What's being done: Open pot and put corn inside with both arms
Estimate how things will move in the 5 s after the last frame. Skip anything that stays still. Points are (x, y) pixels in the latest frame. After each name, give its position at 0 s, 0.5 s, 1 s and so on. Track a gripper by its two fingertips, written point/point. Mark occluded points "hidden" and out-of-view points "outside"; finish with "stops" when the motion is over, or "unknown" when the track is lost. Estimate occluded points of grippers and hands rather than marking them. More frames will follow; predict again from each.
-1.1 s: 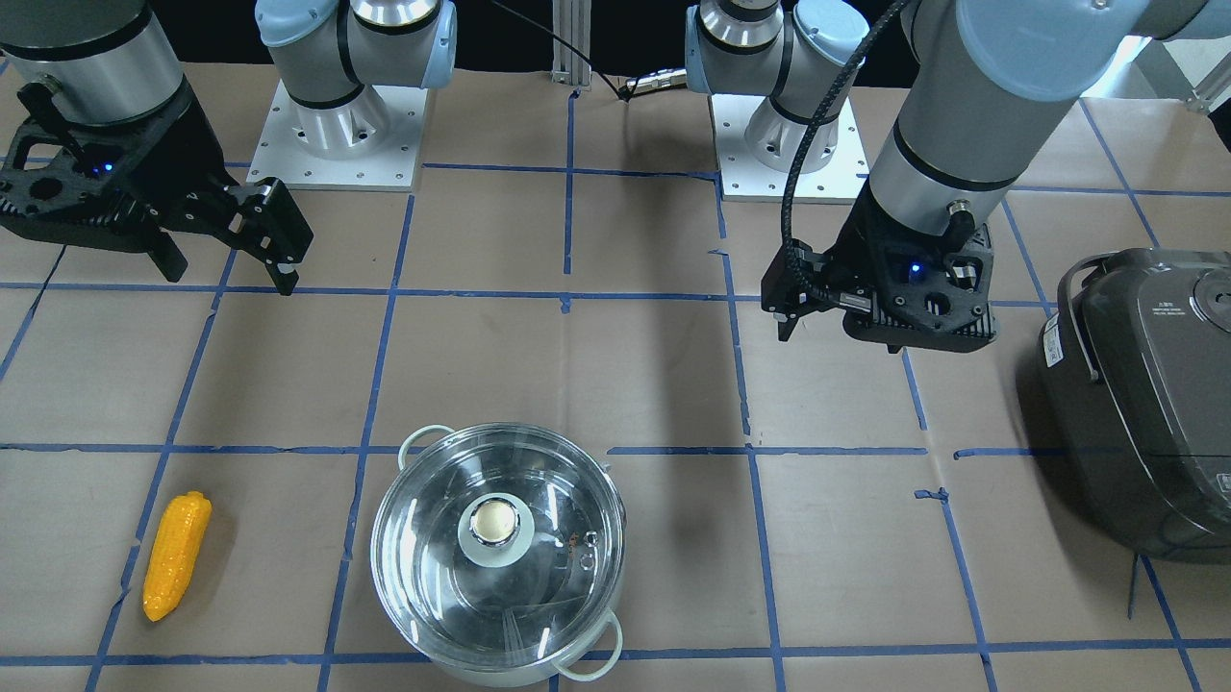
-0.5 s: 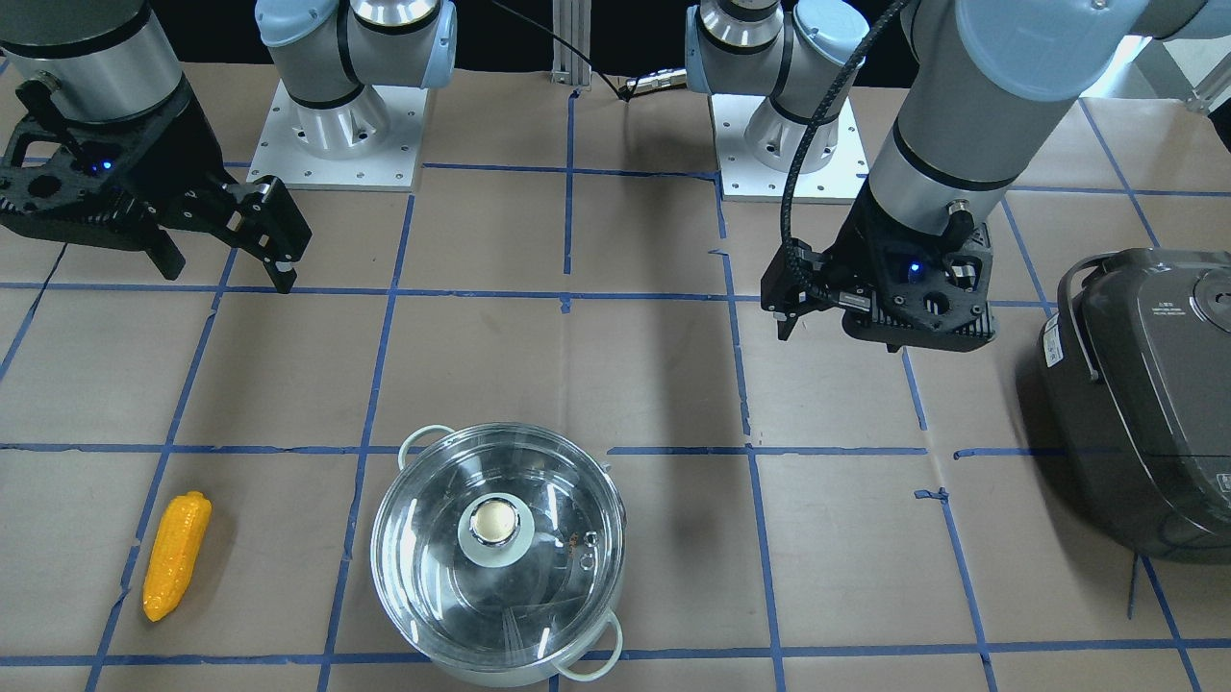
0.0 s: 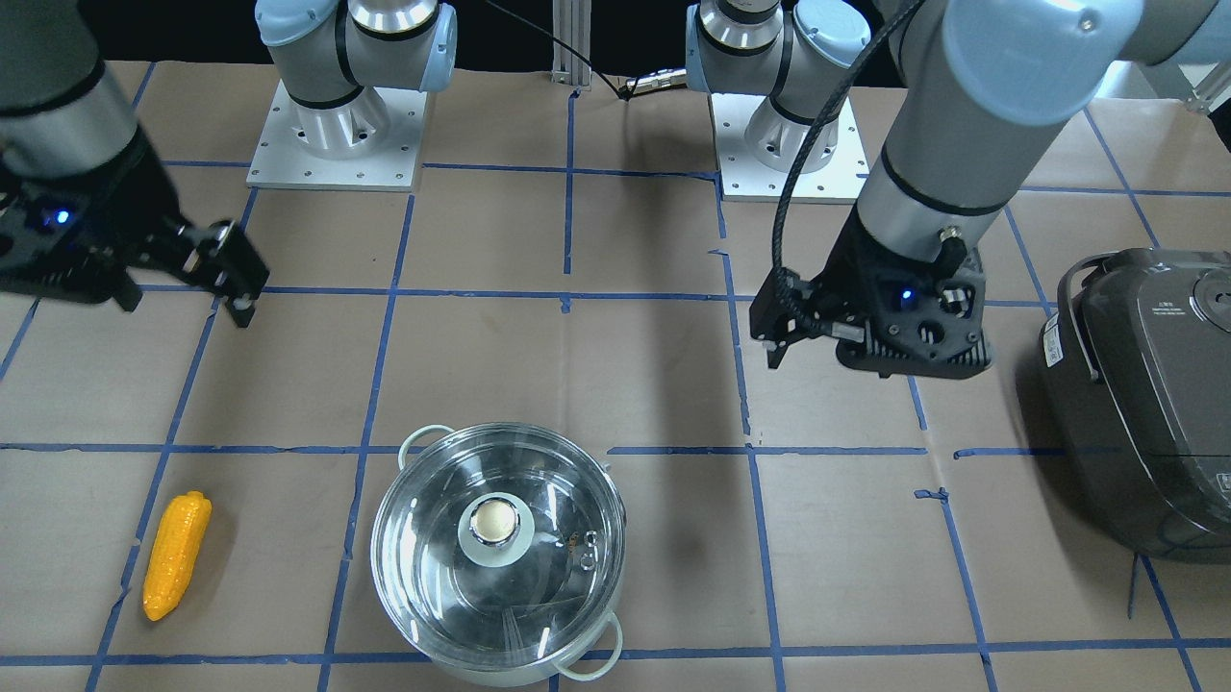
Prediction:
yellow corn cob: (177, 556) (177, 556) (177, 556) (165, 546) (150, 534) (187, 529) (327, 535) (449, 550) (515, 571) stops
glass pot lid: (496, 544) (496, 544) (496, 544) (493, 544) (489, 544) (529, 545) (657, 549) (775, 553) (849, 558) (866, 568) (867, 569)
robot's left gripper: (872, 370)/(772, 362) (714, 477)/(610, 460) (565, 526)/(469, 511) (526, 534)/(433, 524) (518, 528)/(449, 521) (519, 523)/(468, 517) (670, 529)/(615, 523) (809, 534)/(758, 527) (891, 550)/(845, 542) (902, 560)/(859, 552) (895, 556)/(853, 548)
robot's right gripper: (248, 322)/(144, 308) (190, 505)/(98, 492) (214, 560)/(141, 555) (229, 557)/(169, 554) (211, 549)/(180, 548) (166, 525)/(130, 524) (291, 520)/(251, 522) (509, 558)/(472, 562) (535, 560)/(500, 563) (538, 523)/(448, 531) (407, 386)/(304, 386)

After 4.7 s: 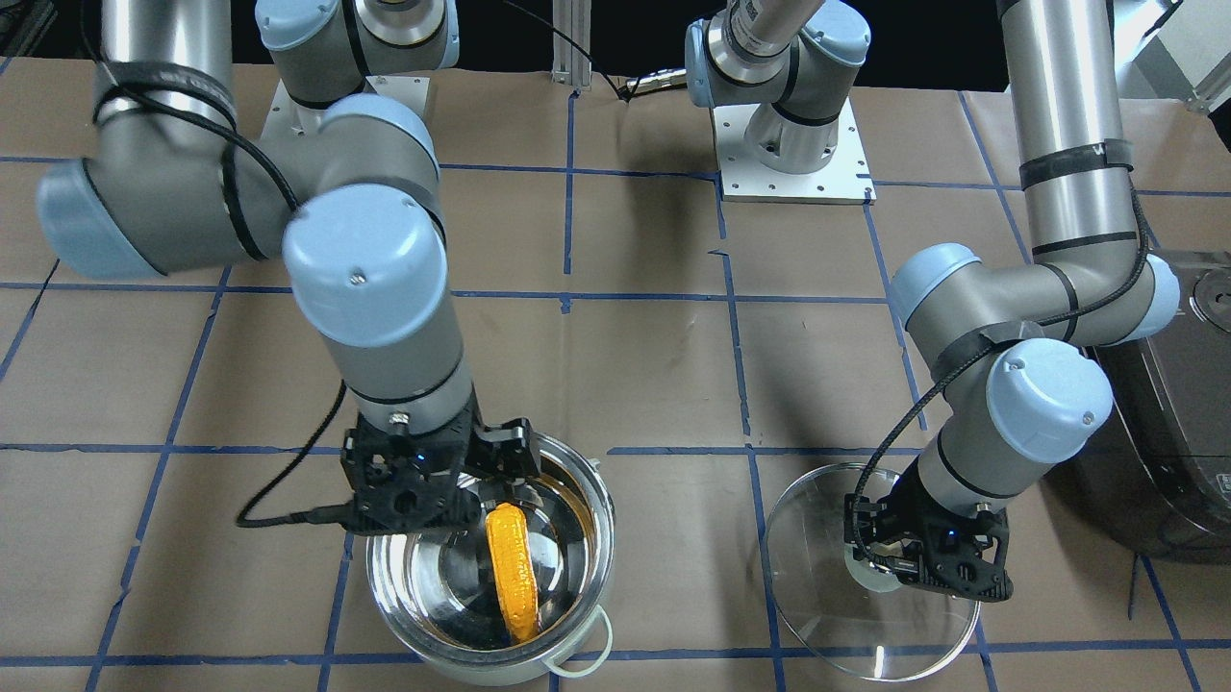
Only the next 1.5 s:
robot's left gripper: (900, 560)/(857, 552) (890, 551)/(849, 543) (912, 528)/(834, 516) (871, 426)/(780, 414)
robot's right gripper: (506, 490)/(411, 496) (384, 322)/(281, 320) (368, 251)/(268, 251) (371, 241)/(271, 242)

